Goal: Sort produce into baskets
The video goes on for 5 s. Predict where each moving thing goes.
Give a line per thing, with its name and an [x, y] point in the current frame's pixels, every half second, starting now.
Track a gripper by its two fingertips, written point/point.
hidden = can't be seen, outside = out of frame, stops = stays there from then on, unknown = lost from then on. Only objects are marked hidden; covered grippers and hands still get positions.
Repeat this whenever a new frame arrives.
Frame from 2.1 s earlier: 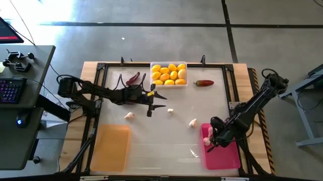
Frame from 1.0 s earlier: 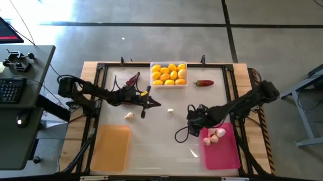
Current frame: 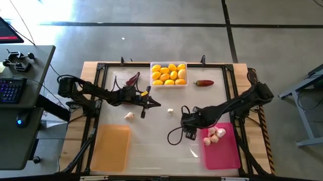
robot's right gripper: [188, 127]/[190, 122] [199, 134]/[201, 128] [191, 130]/[193, 122] [192, 128]/[194, 119] [193, 128]/[195, 121] [189, 128]/[190, 124] [212, 138]/[214, 134] [223, 138]/[225, 136] [221, 138]/[226, 134] [214, 128]/[217, 125] [186, 115]/[186, 115]

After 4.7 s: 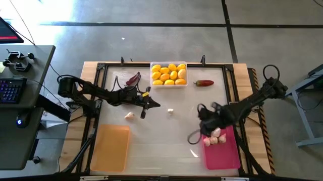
small garlic bulb: [171, 111] [171, 111] [171, 111] [171, 111] [176, 115] [190, 124] hidden hidden hidden hidden hidden
robot's right gripper: [206, 120]/[206, 120] [180, 113]/[180, 112] [173, 112]/[174, 105] [170, 114]/[171, 106] [171, 113]/[171, 111] [186, 124]/[186, 122] [211, 134]/[212, 133] [222, 129]/[224, 127] [225, 130]/[227, 128] [223, 129]/[227, 125] [219, 127]/[224, 123]

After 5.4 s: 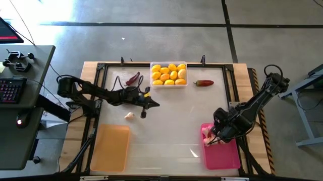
garlic bulb: [130, 116] hidden hidden hidden hidden hidden hidden hidden hidden hidden [158, 111]
robot's left gripper: [160, 105]/[160, 105] [155, 111]/[155, 111] [142, 113]/[142, 114] [133, 111]/[133, 117] [131, 111]/[130, 117] [132, 112]/[132, 116] [136, 114]/[136, 114] [137, 109]/[136, 113] [137, 109]/[135, 116] [143, 113]/[142, 117] [163, 111]/[162, 114]
robot's right gripper: [215, 122]/[218, 118] [200, 112]/[200, 111] [188, 106]/[188, 106] [188, 106]/[188, 106] [188, 106]/[188, 106] [188, 106]/[188, 106] [188, 106]/[188, 106] [188, 106]/[188, 106] [188, 107]/[188, 107] [187, 108]/[187, 108] [182, 108]/[182, 108]

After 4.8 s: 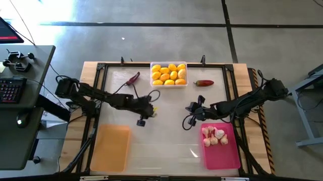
garlic bulb: [153, 114] [163, 107] [163, 102] [163, 102] [163, 103] [163, 105] [163, 106] [163, 105] [173, 109] [194, 119] hidden
robot's left gripper: [154, 113]/[154, 116] [164, 106]/[163, 109] [164, 100]/[163, 103] [164, 101]/[163, 104] [164, 101]/[163, 105] [164, 104]/[163, 107] [164, 104]/[163, 108] [164, 105]/[163, 108] [165, 100]/[164, 108] stops
robot's right gripper: [186, 108]/[186, 108] [178, 107]/[178, 106] [173, 103]/[174, 98] [172, 105]/[172, 100] [170, 107]/[170, 100] [168, 108]/[169, 100] [161, 111]/[162, 104] [161, 107]/[161, 107] [169, 104]/[169, 104] [194, 116]/[194, 116] [217, 141]/[217, 141]

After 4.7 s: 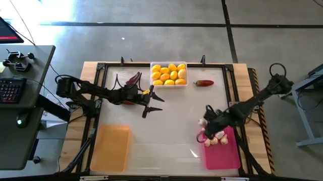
garlic bulb: [224, 140] hidden hidden hidden [227, 139] [209, 129] [212, 132] [216, 136] [220, 141] stops
garlic bulb: [202, 123] hidden hidden hidden [223, 157] [207, 138] [210, 141] [213, 145] [217, 150] stops
pink basket: [221, 146] [221, 146] [221, 146] [221, 146] [220, 145] [204, 130] [207, 134] [211, 137] [215, 142] stops
robot's left gripper: [165, 102]/[163, 109] [164, 102]/[163, 110] [164, 103]/[162, 110] [159, 108]/[158, 113] [153, 105]/[153, 105] [144, 104]/[144, 104] [139, 102]/[139, 102] [139, 103]/[139, 103] [136, 105]/[136, 105] [130, 103]/[130, 106] [129, 97]/[129, 104]
robot's right gripper: [205, 126]/[205, 126] [223, 143]/[223, 143] [224, 145]/[226, 144] [226, 143]/[228, 141] [201, 124]/[201, 124] [183, 108]/[183, 108] [182, 105]/[182, 105] [193, 116]/[193, 116] [195, 113]/[195, 113] [180, 104]/[180, 104] [178, 101]/[178, 101]

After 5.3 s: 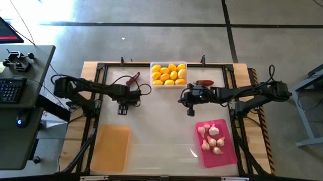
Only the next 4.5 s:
robot's left gripper: [127, 99]/[126, 105] [127, 101]/[126, 104] [127, 108]/[126, 110] [114, 128]/[114, 131] [113, 133]/[113, 135] [110, 131]/[110, 135] [115, 130]/[114, 136] [128, 116]/[128, 117] [131, 91]/[131, 92] [129, 80]/[131, 85]

